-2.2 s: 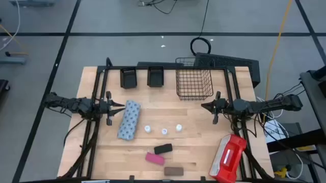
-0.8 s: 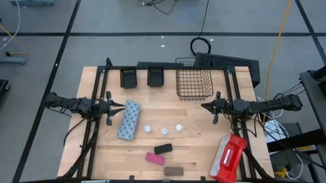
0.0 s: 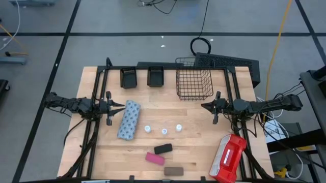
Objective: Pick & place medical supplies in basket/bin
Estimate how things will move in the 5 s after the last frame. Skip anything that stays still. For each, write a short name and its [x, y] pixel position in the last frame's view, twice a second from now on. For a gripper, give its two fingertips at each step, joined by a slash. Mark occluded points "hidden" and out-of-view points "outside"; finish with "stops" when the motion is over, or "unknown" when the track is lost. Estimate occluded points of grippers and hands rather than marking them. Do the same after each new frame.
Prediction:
robot's left gripper: [125, 106]/[126, 109] [125, 106]/[125, 109] [125, 106]/[125, 109] [125, 106]/[125, 109] [125, 106]/[126, 109] [125, 106]/[125, 109] [121, 99]/[121, 101] [121, 98]/[120, 100] [121, 98]/[121, 99] [127, 105]/[126, 110] [120, 117]/[127, 120]

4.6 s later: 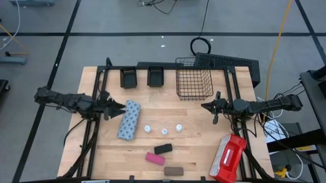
blue patterned cloth pouch: [129, 120] [129, 120] [132, 121] [133, 120] [134, 118] [136, 115] [141, 108] [148, 106] [154, 105] [160, 105] [171, 104]
robot's left gripper: [126, 107]/[127, 112] [121, 118]/[128, 121] [126, 122]/[133, 125] [129, 123]/[135, 126] [132, 124]/[133, 125] [137, 118]/[138, 119] [142, 109]/[142, 112] [153, 112]/[153, 116] [156, 107]/[155, 111] [162, 108]/[162, 112] [175, 108]/[174, 111]
robot's right gripper: [201, 106]/[201, 106] [201, 106]/[201, 106] [201, 106]/[201, 106] [201, 106]/[201, 106] [201, 106]/[201, 106] [201, 106]/[201, 106] [201, 106]/[201, 106] [201, 106]/[201, 106] [202, 103]/[202, 103] [202, 101]/[203, 101] [200, 104]/[201, 97]

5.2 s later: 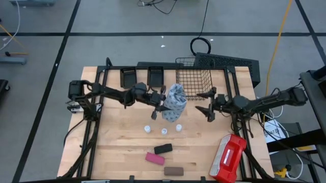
blue patterned cloth pouch: [174, 103] [172, 106] [171, 109] [170, 108] [171, 104] [173, 104] [172, 108] [156, 116] [160, 116] [163, 116] [165, 115]
robot's left gripper: [175, 105]/[174, 109] [173, 110]/[171, 113] [172, 114]/[170, 117] [173, 110]/[171, 114] [176, 98]/[175, 101] [175, 110]/[174, 114] [171, 118]/[169, 121] [160, 124]/[158, 127] [163, 123]/[161, 126] [166, 122]/[164, 125] [171, 114]/[169, 118]
robot's right gripper: [195, 106]/[196, 94] [184, 112]/[182, 99] [180, 114]/[175, 101] [180, 122]/[171, 110] [173, 112]/[169, 98] [171, 110]/[169, 97] [171, 113]/[168, 99] [173, 117]/[170, 104] [176, 120]/[169, 106] [174, 119]/[167, 105] [174, 127]/[166, 113]

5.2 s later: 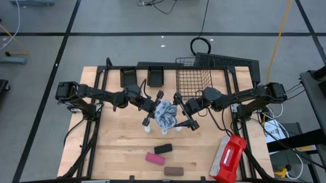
blue patterned cloth pouch: [166, 115] [167, 111] [169, 100] [170, 105] [173, 106] [181, 95] [187, 80] [187, 79] [189, 83] [190, 82] [192, 81]
robot's left gripper: [171, 113]/[169, 116] [172, 105]/[171, 109] [173, 98]/[173, 101] [172, 111]/[171, 115] [172, 114]/[171, 118] [163, 99]/[162, 108] [160, 97]/[159, 104] [161, 95]/[161, 102] stops
robot's right gripper: [174, 126]/[166, 113] [176, 128]/[167, 115] [166, 114]/[163, 99] [165, 112]/[164, 101] [166, 113]/[165, 109] [179, 100]/[179, 96] [185, 70]/[185, 67] [182, 78]/[182, 76] [184, 81]/[185, 77] [185, 78]/[190, 71] [185, 79]/[190, 71]

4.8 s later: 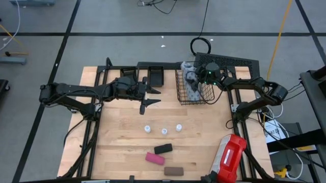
blue patterned cloth pouch: [191, 82] [193, 81] [194, 79] [193, 78] [191, 79] [188, 86] [190, 98] [191, 97] [192, 96] stops
black wire basket: [194, 84] [194, 84] [194, 84] [194, 84] [194, 84] [194, 87] [195, 94] [197, 94] stops
robot's right gripper: [185, 79]/[190, 71] [187, 79]/[193, 72] [190, 77]/[196, 69] [187, 82]/[193, 75] [187, 82]/[192, 76] [183, 85]/[183, 84] [186, 95]/[187, 94] [185, 95]/[189, 91] [187, 90]/[191, 85] [190, 83]/[194, 75] [184, 94]/[184, 89]

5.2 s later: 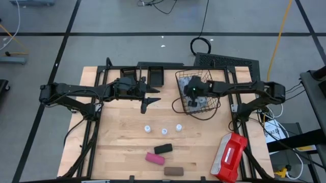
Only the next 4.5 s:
blue patterned cloth pouch: [192, 94] [194, 93] [195, 92] [195, 91] [195, 91] [194, 89] [193, 86] stops
black wire basket: [197, 91] [198, 91] [198, 91] [196, 90] [196, 90] [196, 88] [197, 85] stops
robot's left gripper: [160, 92]/[161, 99] [160, 92]/[161, 99] [160, 92]/[161, 99] [160, 92]/[161, 99] [160, 92]/[161, 99] [160, 92]/[161, 99] [160, 93]/[160, 100] [156, 105]/[156, 112] [129, 119]/[132, 124] [134, 124]/[138, 132]
robot's right gripper: [186, 91]/[186, 90] [198, 89]/[198, 89] [200, 88]/[200, 88] [199, 86]/[199, 86] [193, 99]/[193, 99] [202, 110]/[202, 110] [198, 104]/[198, 104] [197, 105]/[197, 105] stops

